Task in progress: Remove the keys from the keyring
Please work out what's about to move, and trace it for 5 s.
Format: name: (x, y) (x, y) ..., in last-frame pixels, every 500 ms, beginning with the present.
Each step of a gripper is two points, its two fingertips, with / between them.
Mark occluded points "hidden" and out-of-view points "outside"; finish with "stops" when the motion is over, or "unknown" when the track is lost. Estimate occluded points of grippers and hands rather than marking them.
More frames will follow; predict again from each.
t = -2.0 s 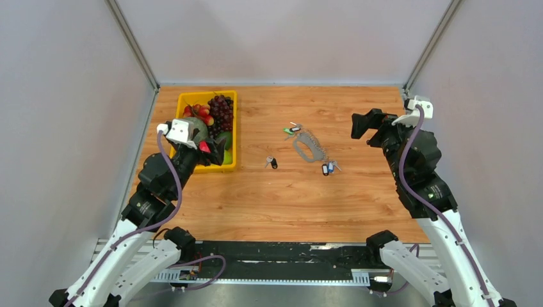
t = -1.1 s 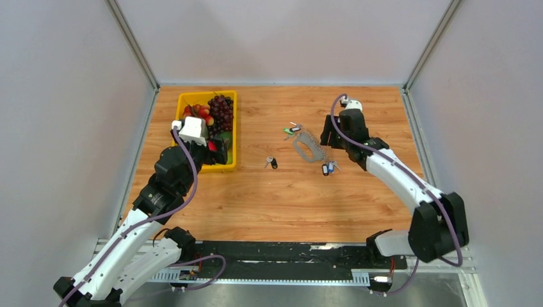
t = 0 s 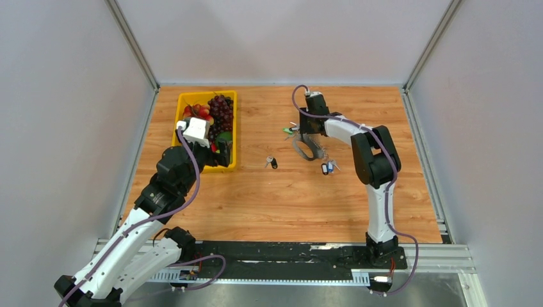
large metal keyring with tagged keys: (310, 148) (288, 140) (285, 141) (285, 141) (285, 141) (285, 142) hidden (288, 132) (280, 131) (276, 145) (274, 155)
key with black-and-white tag: (325, 169) (275, 135) (271, 130) (271, 130) hidden hidden hidden (269, 126) (258, 131) (257, 147) (255, 159)
robot's left gripper: (205, 134)/(231, 141) (205, 134)/(231, 141) (208, 135)/(233, 142) (208, 135)/(234, 143) (208, 135)/(234, 143) (208, 135)/(233, 142) (207, 134)/(233, 142) (212, 136)/(237, 146) (230, 142)/(249, 158) (241, 145)/(253, 162) (246, 149)/(255, 165)
robot's right gripper: (303, 130)/(312, 129) (304, 137)/(304, 137) (295, 126)/(306, 121) (278, 127)/(290, 123) (270, 146)/(282, 139) (281, 144)/(282, 143) (284, 144)/(284, 144) (289, 128)/(289, 128) (286, 133)/(286, 133) (284, 146)/(284, 146) (282, 157)/(282, 156)

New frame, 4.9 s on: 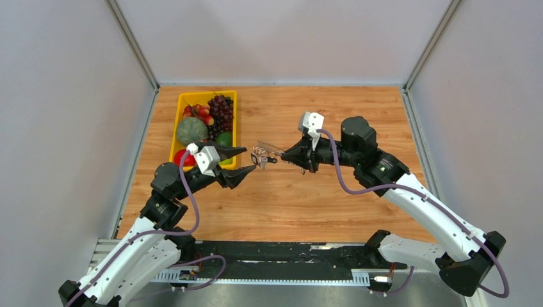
large metal keyring with tagged keys: (274, 155) (275, 157) (275, 163) (274, 174) (265, 170) (259, 169) (276, 188) (269, 185) (262, 186) (280, 195) (267, 192)
key with black-and-white tag: (255, 159) (256, 163) (256, 162) (255, 160) (259, 156) hidden (260, 167) (260, 171) stops
robot's left gripper: (246, 148)/(255, 165) (252, 156)/(257, 169) (255, 163)/(255, 163) (250, 157)/(250, 157) (261, 159)/(261, 159) (257, 155)/(257, 155) (260, 165)/(260, 165) (264, 171)/(264, 171) stops
robot's right gripper: (282, 155)/(282, 155) (281, 160)/(281, 160) (282, 158)/(282, 158) (285, 172)/(291, 158) (284, 168)/(291, 154) (281, 165)/(287, 153) (279, 168)/(280, 163) (272, 177)/(274, 171) (267, 179)/(268, 171) (263, 178)/(264, 171) (263, 175)/(263, 175)

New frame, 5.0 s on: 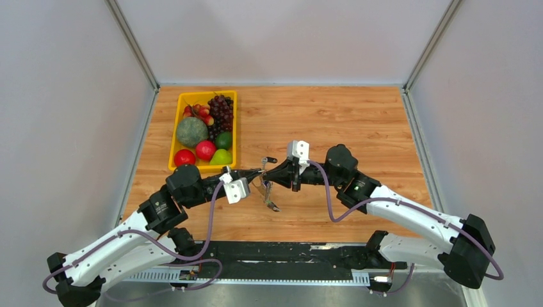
robot's right gripper: (263, 175)/(263, 175) (268, 172)/(268, 172) (270, 173)/(272, 166) (272, 175)/(273, 170) (266, 176)/(266, 173) (265, 178)/(266, 173) (265, 179)/(265, 177) (263, 179)/(263, 177) (264, 178)/(264, 177) (268, 176)/(268, 176) (272, 172)/(272, 172)

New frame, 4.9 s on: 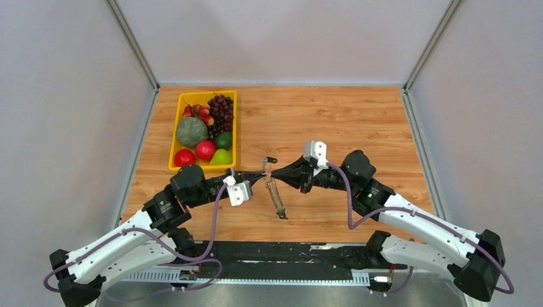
large metal keyring with tagged keys: (275, 195) (276, 186) (267, 183) (271, 190) stops
robot's right gripper: (271, 173)/(271, 173) (276, 165)/(276, 165) (272, 170)/(276, 164) (273, 177)/(276, 169) (265, 186)/(268, 178) (270, 179)/(274, 171) (266, 177)/(269, 171) (266, 173)/(266, 173) (273, 162)/(273, 162) (273, 169)/(280, 164) (274, 176)/(279, 168)

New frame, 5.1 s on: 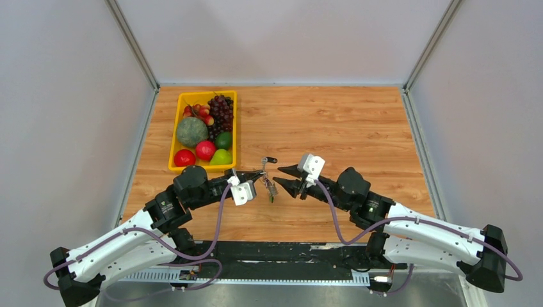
large metal keyring with tagged keys: (270, 187) (270, 189) (263, 192) (269, 188) (263, 190) (271, 184) (297, 168) (339, 156) (322, 174) (322, 163) (306, 173)
robot's left gripper: (263, 173)/(263, 173) (263, 174)/(263, 174) (263, 174)/(263, 174) (262, 174)/(262, 174) (262, 174)/(262, 174) (263, 173)/(263, 173) (266, 170)/(266, 170) (275, 159)/(275, 159) (258, 147)/(277, 156) (262, 134)/(279, 149) (276, 151)/(283, 174)
robot's right gripper: (273, 177)/(278, 168) (269, 177)/(272, 169) (263, 178)/(265, 172) (264, 176)/(266, 173) (264, 174)/(264, 174) (280, 162)/(280, 162) (299, 158)/(299, 158) (339, 145)/(339, 145) (339, 151)/(339, 151) (322, 158)/(322, 158) (308, 160)/(308, 160)

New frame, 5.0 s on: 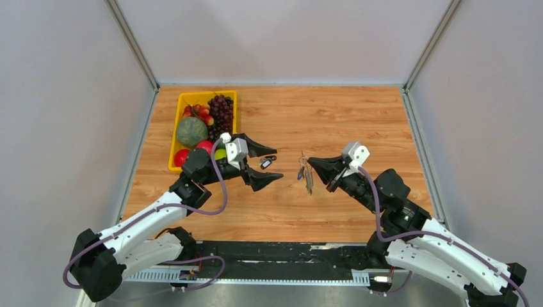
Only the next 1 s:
large metal keyring with tagged keys: (305, 174) (312, 171) (316, 169)
robot's left gripper: (276, 151)/(282, 174) (262, 148)/(274, 171) (222, 133)/(247, 141)
robot's right gripper: (308, 159)/(308, 159) (309, 154)/(324, 150) (315, 127)/(342, 127)

